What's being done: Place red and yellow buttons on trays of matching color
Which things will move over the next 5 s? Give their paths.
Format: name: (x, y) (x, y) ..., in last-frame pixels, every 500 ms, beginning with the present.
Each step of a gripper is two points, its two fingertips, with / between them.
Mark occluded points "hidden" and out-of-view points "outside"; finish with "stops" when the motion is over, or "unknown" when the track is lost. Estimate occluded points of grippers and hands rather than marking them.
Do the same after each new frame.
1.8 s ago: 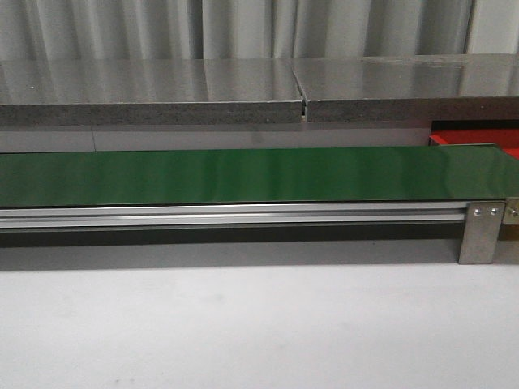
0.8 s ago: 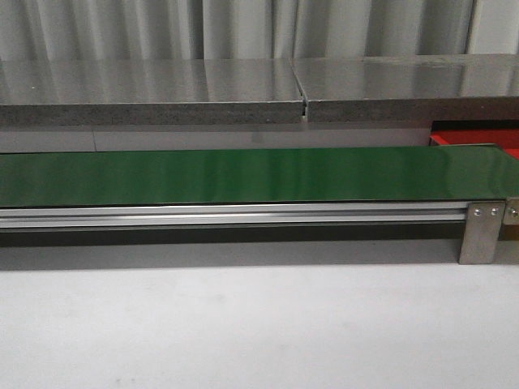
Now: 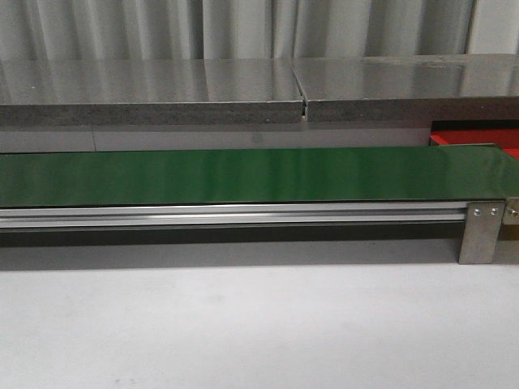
red push button: hidden hidden hidden hidden hidden hidden (2, 160) (7, 151) (24, 148) (47, 147) (74, 146)

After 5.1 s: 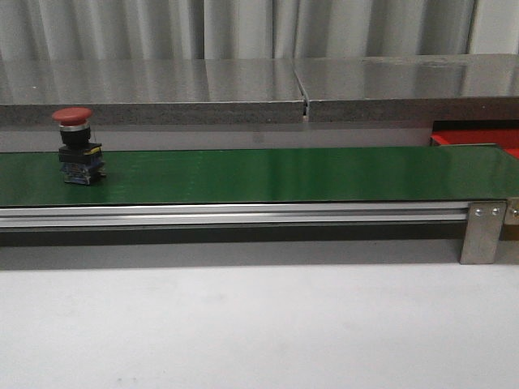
red push button: (79, 146) (105, 146) (128, 145) (152, 145) (177, 144) (204, 144) (228, 144) (253, 144) (278, 143) (302, 142) (327, 142)
yellow push button: hidden hidden hidden hidden hidden hidden hidden (2, 161) (13, 155) (30, 149) (47, 143)

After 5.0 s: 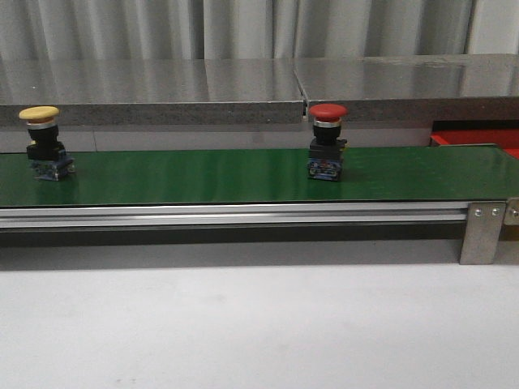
red push button: (327, 142) (353, 141) (380, 141) (407, 141) (436, 142) (465, 117) hidden hidden hidden hidden hidden
yellow push button: (47, 143) (72, 143) (97, 143) (122, 142) (148, 142) (172, 141) (195, 141) (219, 140) (243, 140) (268, 140) (294, 139)
robot's right gripper: outside outside outside (428, 113)/(486, 105) (408, 128)/(447, 123) (459, 92)/(487, 89) outside outside outside outside outside

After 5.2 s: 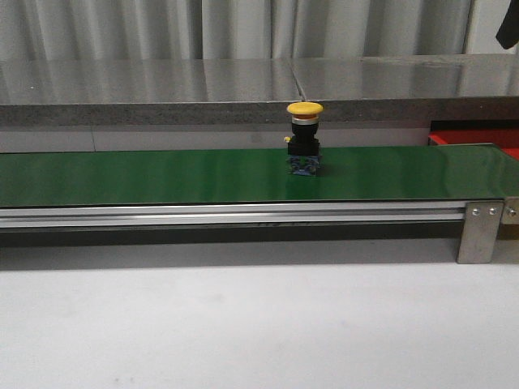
yellow push button: (304, 139) (329, 138) (354, 138) (374, 138) hidden hidden hidden hidden hidden hidden hidden
robot's right gripper: (517, 39)/outside (439, 87)/(481, 88) (381, 124)/(420, 121) (373, 119)/(407, 115) (386, 109)/(408, 108) outside outside outside outside outside outside

